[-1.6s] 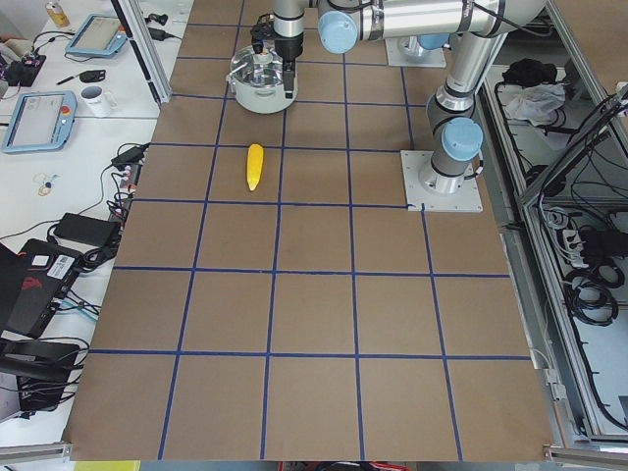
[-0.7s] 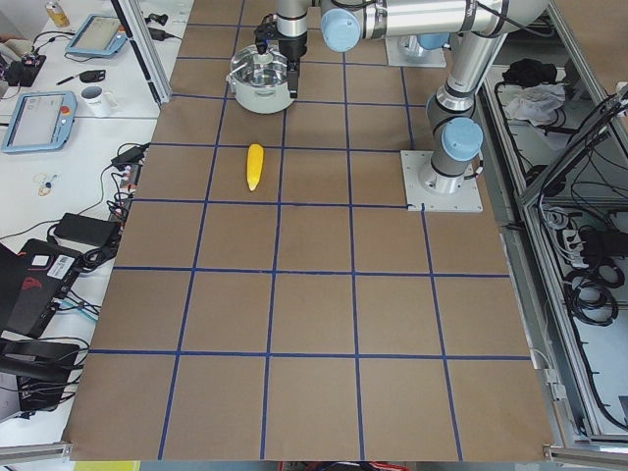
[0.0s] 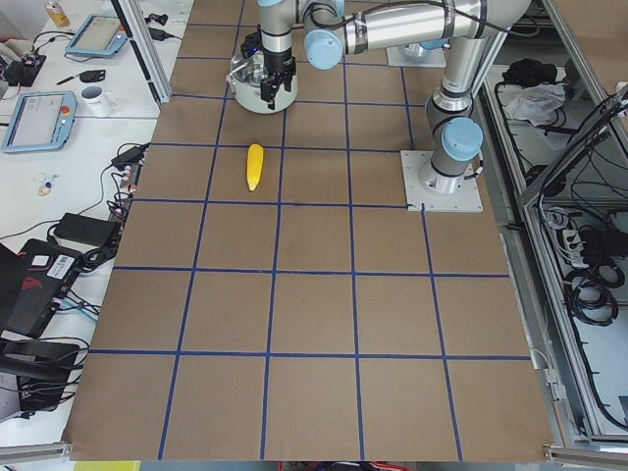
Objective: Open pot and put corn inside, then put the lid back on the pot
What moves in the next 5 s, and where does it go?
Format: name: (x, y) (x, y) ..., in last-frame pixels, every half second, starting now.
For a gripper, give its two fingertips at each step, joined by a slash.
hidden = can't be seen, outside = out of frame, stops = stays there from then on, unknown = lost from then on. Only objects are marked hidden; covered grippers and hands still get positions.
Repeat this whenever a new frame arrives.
yellow corn cob: (254, 166) (254, 166) (254, 166) (254, 166) (254, 166) (254, 166) (254, 166) (253, 150) (252, 128) (251, 105) (254, 87)
glass pot lid: (262, 65) (262, 65) (262, 65) (262, 65) (262, 64) (261, 62) (268, 38) hidden hidden hidden hidden
robot's left gripper: (267, 112)/(284, 97) (252, 122)/(276, 113) (243, 128)/(269, 123) (237, 139)/(264, 137) (236, 155)/(263, 155) (242, 165)/(267, 163) (247, 168)/(271, 166) (254, 171)/(266, 170) (247, 162)/(260, 161) (242, 118)/(253, 119) (251, 75)/(261, 76)
robot's right gripper: outside outside (265, 34)/(269, 21) (258, 58)/(262, 45) (258, 63)/(261, 51) (259, 64)/(261, 56) (258, 44)/(260, 37) outside outside outside outside

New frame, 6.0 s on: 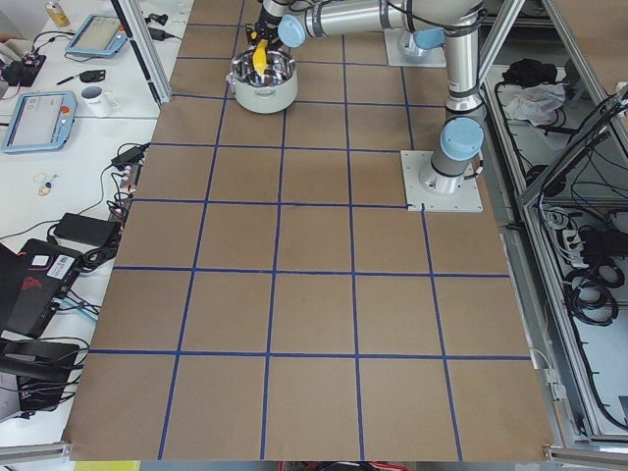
yellow corn cob: (260, 56) (261, 63) (261, 68) (261, 71) stops
glass pot lid: hidden hidden hidden hidden hidden hidden hidden (266, 49) (264, 54) (262, 60) (261, 63)
robot's left gripper: (253, 57)/(262, 59) (255, 67)/(264, 69) (256, 70)/(264, 71) (249, 62)/(271, 66) (247, 48)/(271, 52) (231, 64)/(256, 61) (234, 88)/(252, 75) (265, 95)/(274, 76) (280, 102)/(286, 85) (285, 98)/(287, 78) (284, 99)/(284, 79)
robot's right gripper: outside outside outside outside outside outside (271, 17)/(272, 10) (263, 48)/(264, 41) (260, 56)/(260, 48) (260, 59)/(260, 51) (258, 62)/(259, 54)

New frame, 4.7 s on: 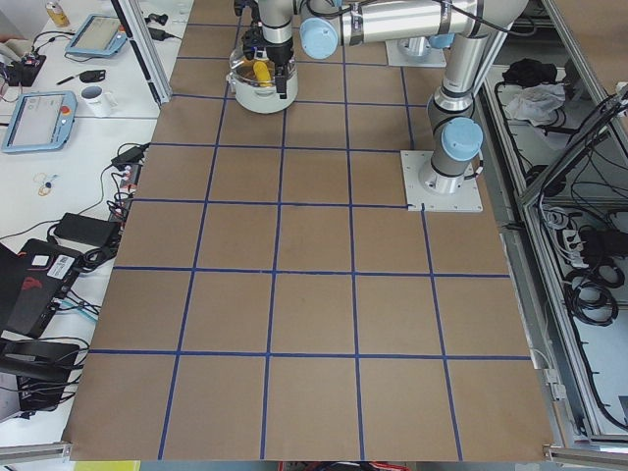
robot's left gripper: (284, 99)/(285, 79) (285, 97)/(286, 77) (296, 96)/(297, 76) (300, 99)/(301, 79) (300, 100)/(300, 80) (300, 101)/(300, 81) (300, 102)/(301, 83) (300, 102)/(301, 83) (300, 102)/(301, 83) (293, 102)/(294, 82) (286, 101)/(287, 82)
robot's right gripper: (259, 60)/(259, 53) (258, 62)/(258, 55) (257, 63)/(257, 55) (258, 64)/(259, 56) (259, 63)/(259, 56) (260, 64)/(260, 56) (260, 64)/(259, 53) (262, 40)/(263, 26) outside outside outside

